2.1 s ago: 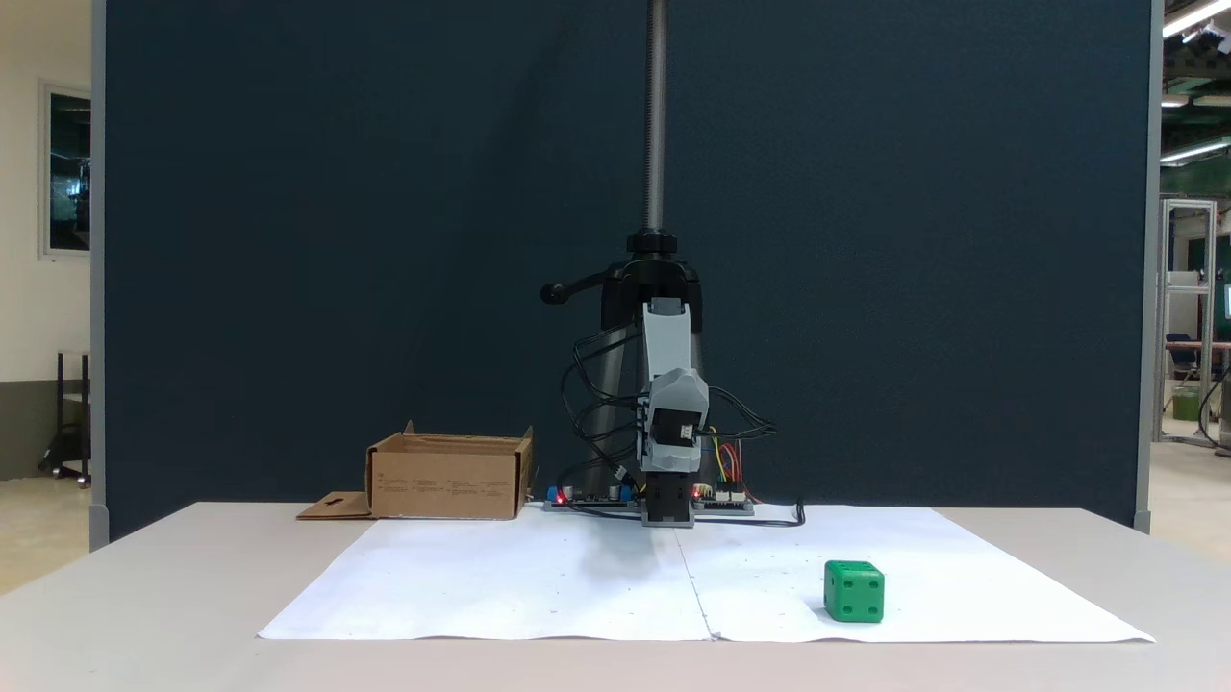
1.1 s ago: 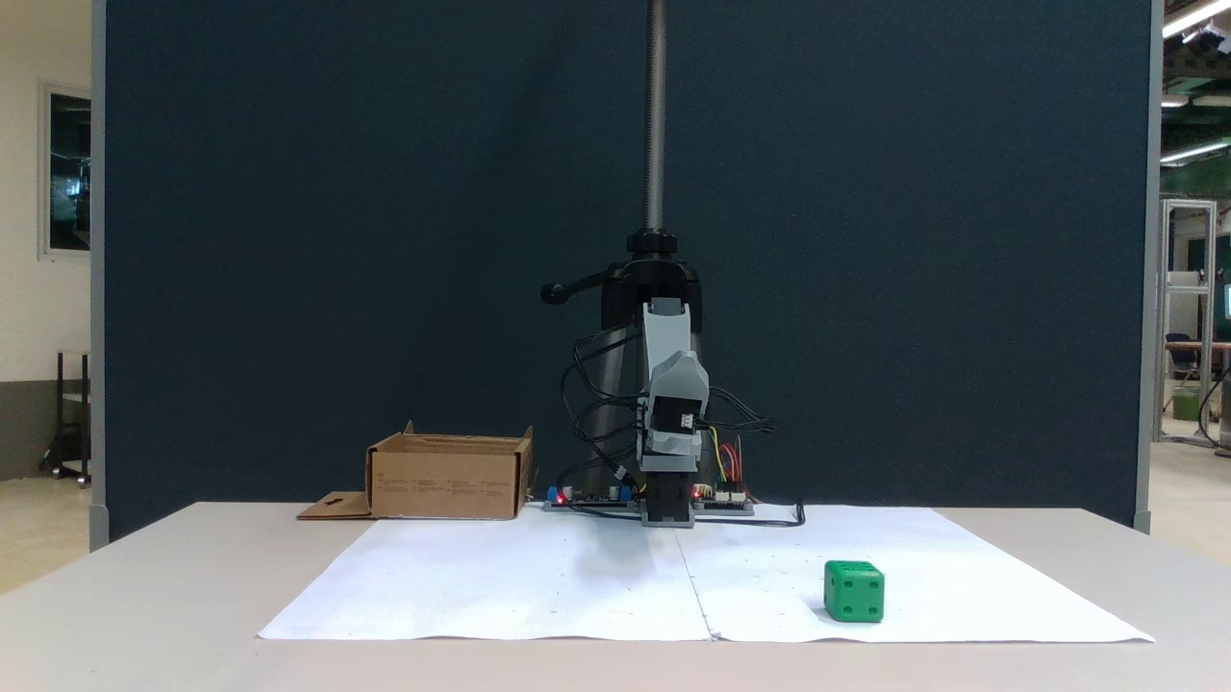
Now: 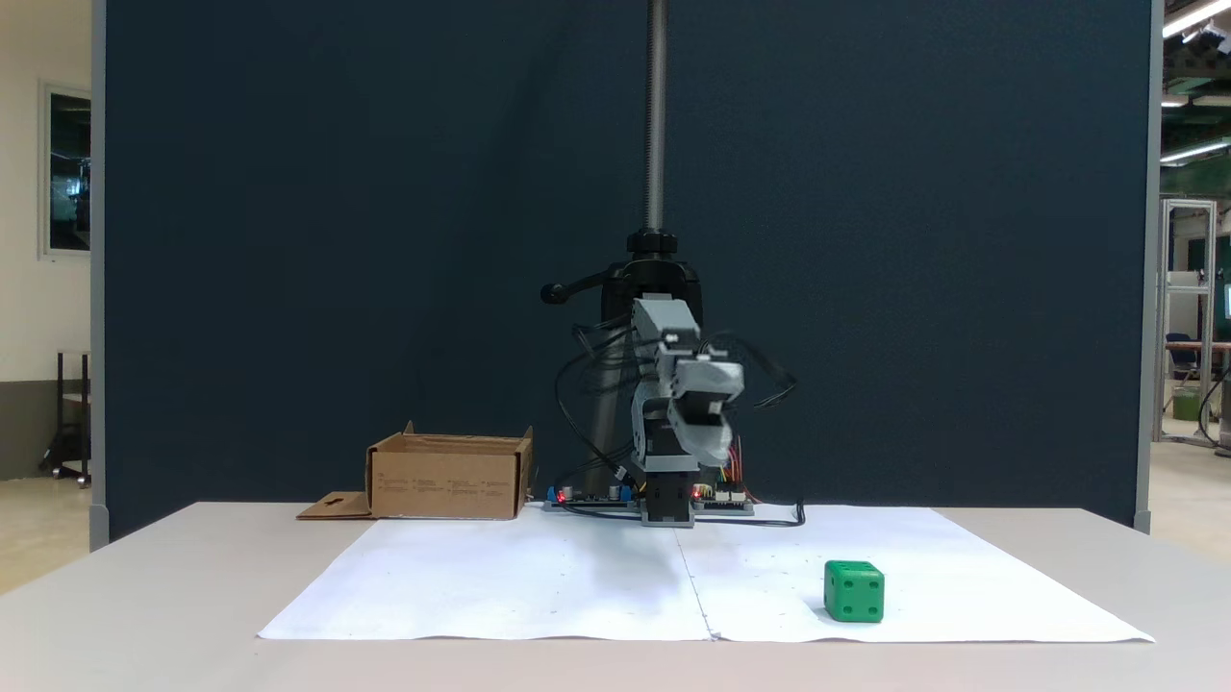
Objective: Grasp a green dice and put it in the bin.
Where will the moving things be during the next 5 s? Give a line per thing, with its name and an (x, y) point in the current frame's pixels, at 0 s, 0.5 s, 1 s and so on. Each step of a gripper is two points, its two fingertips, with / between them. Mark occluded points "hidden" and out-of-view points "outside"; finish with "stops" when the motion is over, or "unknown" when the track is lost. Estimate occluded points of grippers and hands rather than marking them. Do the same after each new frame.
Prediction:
gripper: (744, 360)/(735, 421) (823, 442)/(799, 480) (830, 474)/(816, 480) (825, 520)/(816, 509) (855, 550)/(843, 542) (881, 565)/(865, 558) (894, 595)/(874, 582) (898, 616)/(877, 601) (895, 629)/(877, 613) stops

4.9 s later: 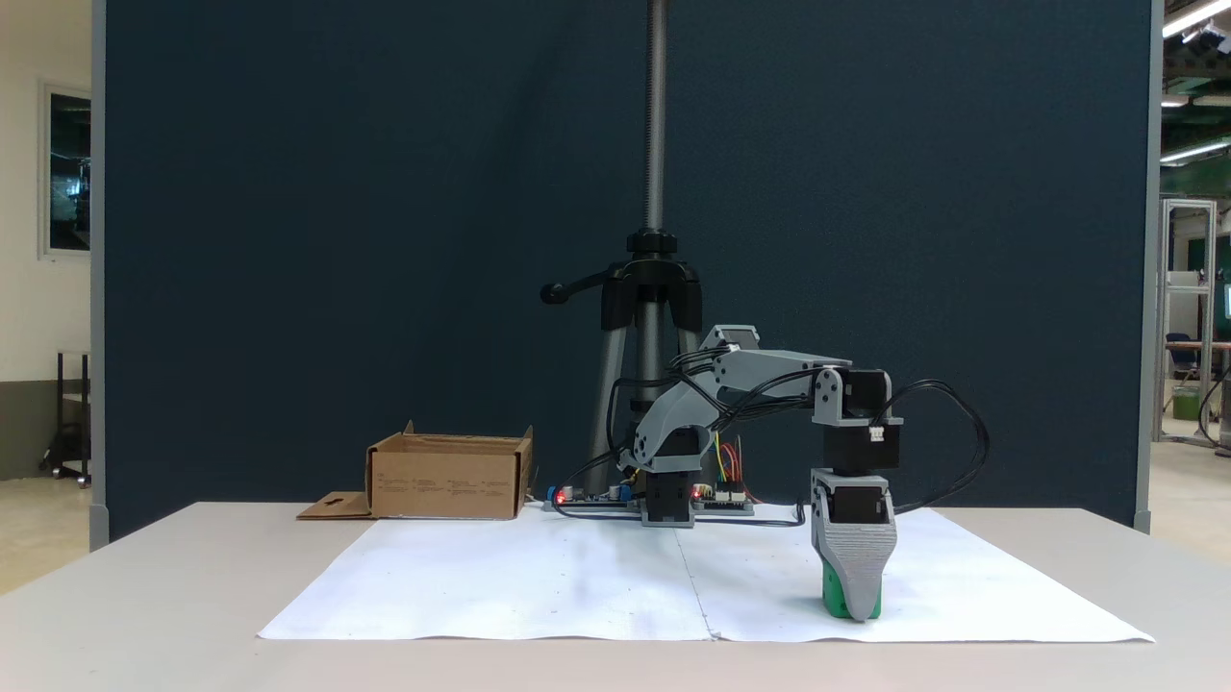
green dice: (852, 588) (848, 584) (714, 489) (579, 394) (473, 373) (453, 386) (449, 423) (458, 444) hidden hidden hidden
gripper: (893, 631)/(878, 618) (886, 628)/(876, 618) (817, 584)/(818, 579) (535, 404)/(564, 416) (420, 375)/(448, 388) (407, 392)/(431, 402) (405, 425)/(428, 433) (412, 459)/(459, 465) (374, 354)/(412, 386) (417, 308)/(449, 362) (636, 412)/(641, 462)

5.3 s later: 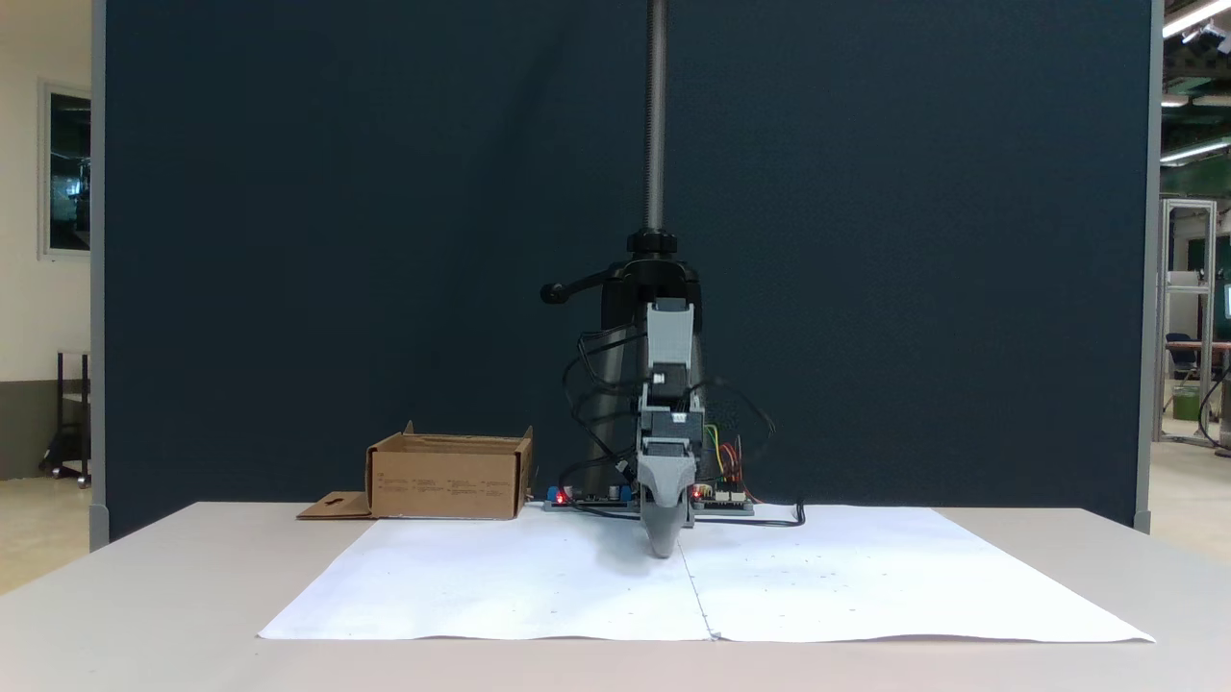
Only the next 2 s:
gripper: (674, 497)/(672, 537) (678, 443)/(676, 500) (675, 382)/(674, 446) (675, 354)/(674, 418) (675, 354)/(674, 418)

